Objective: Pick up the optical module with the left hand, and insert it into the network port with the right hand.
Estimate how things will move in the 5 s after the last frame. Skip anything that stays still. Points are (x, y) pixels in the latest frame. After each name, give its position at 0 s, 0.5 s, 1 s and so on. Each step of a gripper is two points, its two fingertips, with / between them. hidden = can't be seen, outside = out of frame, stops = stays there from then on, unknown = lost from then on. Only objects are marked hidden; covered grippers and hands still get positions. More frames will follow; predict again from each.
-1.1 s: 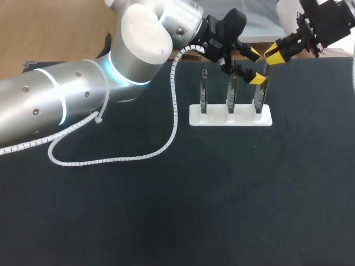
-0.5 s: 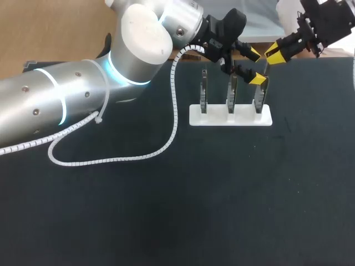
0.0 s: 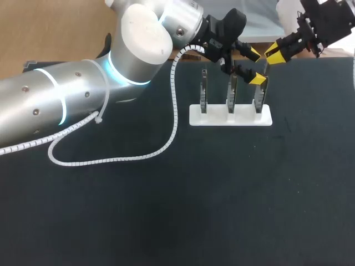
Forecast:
robot's right gripper: (268, 60)/(266, 56) (268, 61)/(267, 57) (267, 60)/(266, 57) (267, 59)/(266, 56) (268, 60)/(267, 56) (267, 61)/(266, 58) (267, 63)/(265, 58) (274, 67)/(268, 47) (284, 65)/(277, 44) (279, 57)/(276, 46) (268, 53)/(268, 52)

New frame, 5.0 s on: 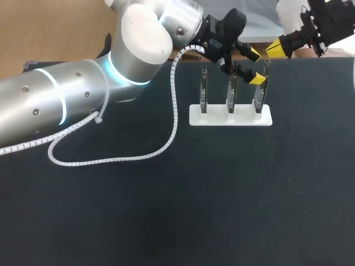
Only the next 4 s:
small metal optical module: (266, 72) (266, 72) (266, 73) (265, 76) (264, 80) stops
robot's right gripper: (268, 53)/(268, 52) (265, 54)/(264, 54) (266, 57)/(266, 57) (265, 61)/(265, 61) (264, 66)/(264, 66) (264, 68)/(264, 68) (263, 69)/(263, 69) (265, 63)/(265, 63) (273, 58)/(273, 58)

